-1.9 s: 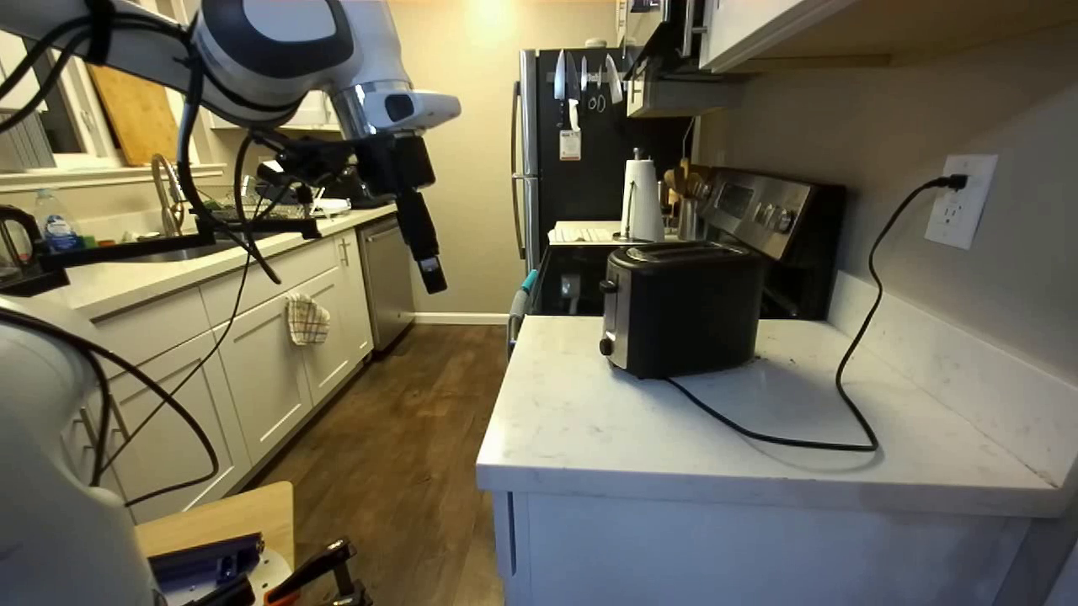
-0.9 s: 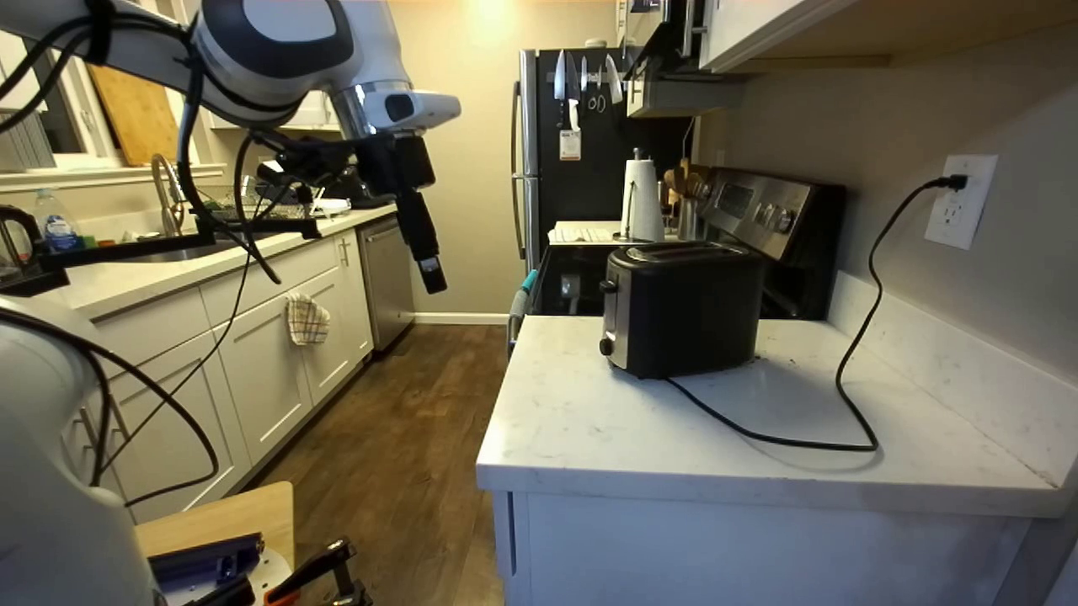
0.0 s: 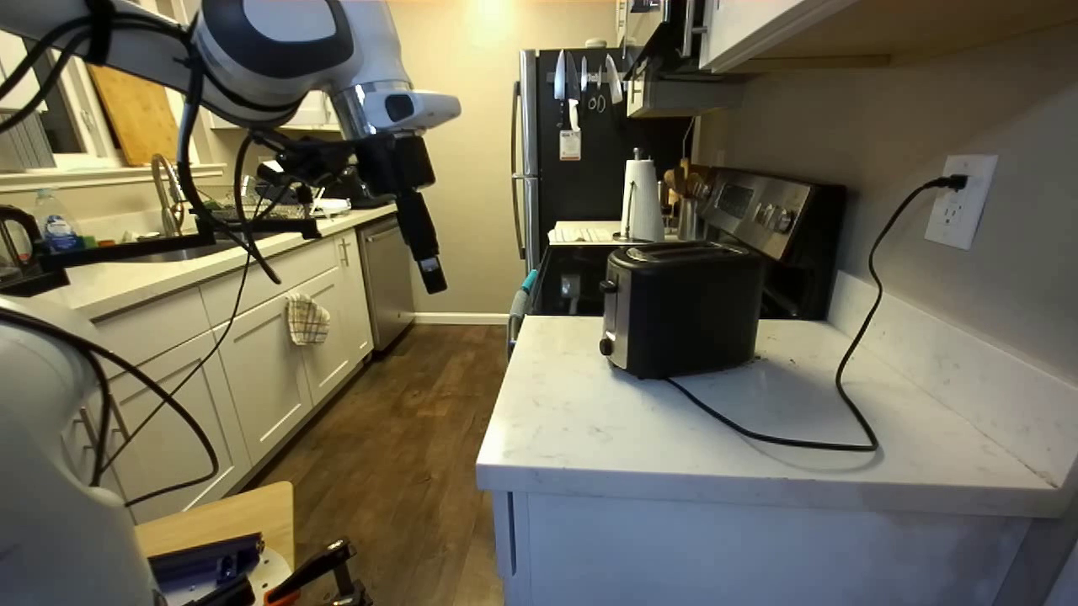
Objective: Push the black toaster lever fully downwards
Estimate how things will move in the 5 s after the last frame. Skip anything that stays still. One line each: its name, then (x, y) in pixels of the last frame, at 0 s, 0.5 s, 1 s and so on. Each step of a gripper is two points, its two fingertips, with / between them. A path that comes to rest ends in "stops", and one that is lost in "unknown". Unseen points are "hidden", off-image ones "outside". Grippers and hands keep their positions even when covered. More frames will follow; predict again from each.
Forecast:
gripper: (438, 290)/(435, 283) (440, 290)/(436, 282) (454, 278)/(447, 270) (471, 273)/(464, 267) (511, 263)/(510, 262) (549, 258)/(549, 258) (575, 265)/(575, 265) (595, 278)/(595, 278) (605, 285)/(605, 285) (598, 291)/(598, 291) (594, 303)/(594, 303)

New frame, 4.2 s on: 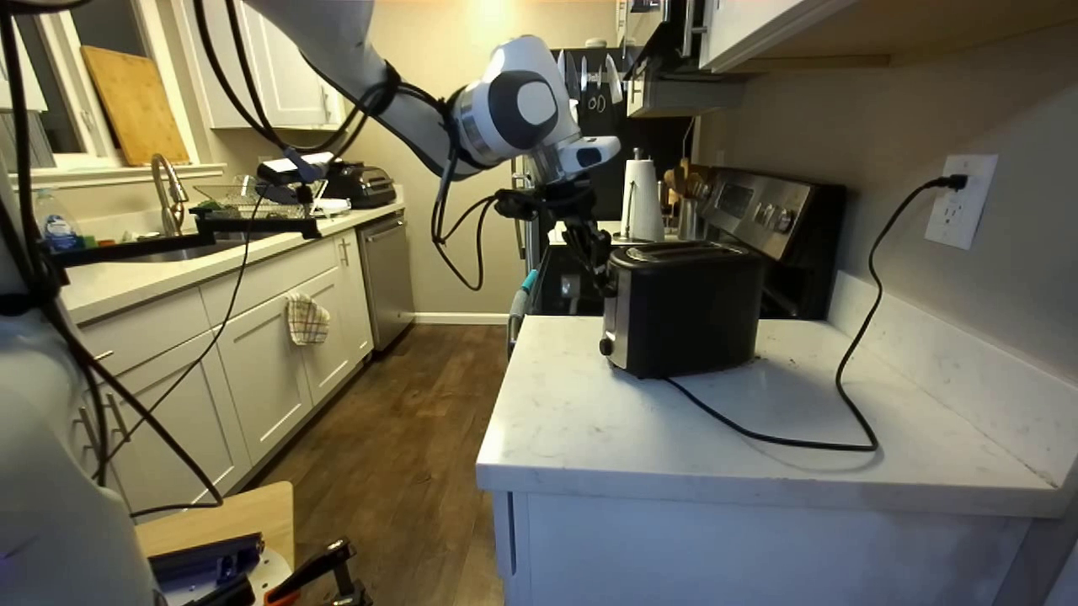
gripper: (603, 285)/(603, 285) (596, 299)/(596, 299) (591, 300)/(591, 300) (582, 270)/(582, 270) (574, 268)/(574, 267) (590, 276)/(590, 276) (593, 297)/(592, 297) (609, 282)/(609, 282) stops

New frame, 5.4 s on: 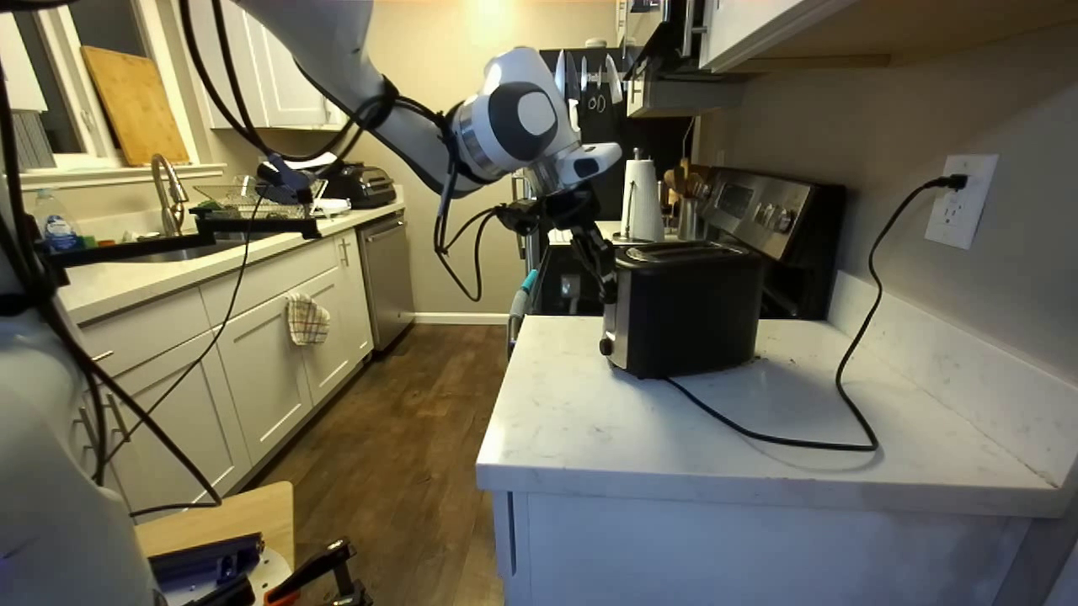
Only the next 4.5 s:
black toaster lever: (608, 298) (608, 311) (608, 311) (608, 312) (607, 320) stops
gripper: (612, 292)/(612, 292) (612, 306)/(612, 306) (612, 307)/(612, 306) (612, 306)/(612, 306) (612, 314)/(612, 314) (612, 322)/(612, 322) (615, 323)/(615, 323) (617, 323)/(617, 322) (610, 319)/(610, 319) (575, 320)/(575, 320)

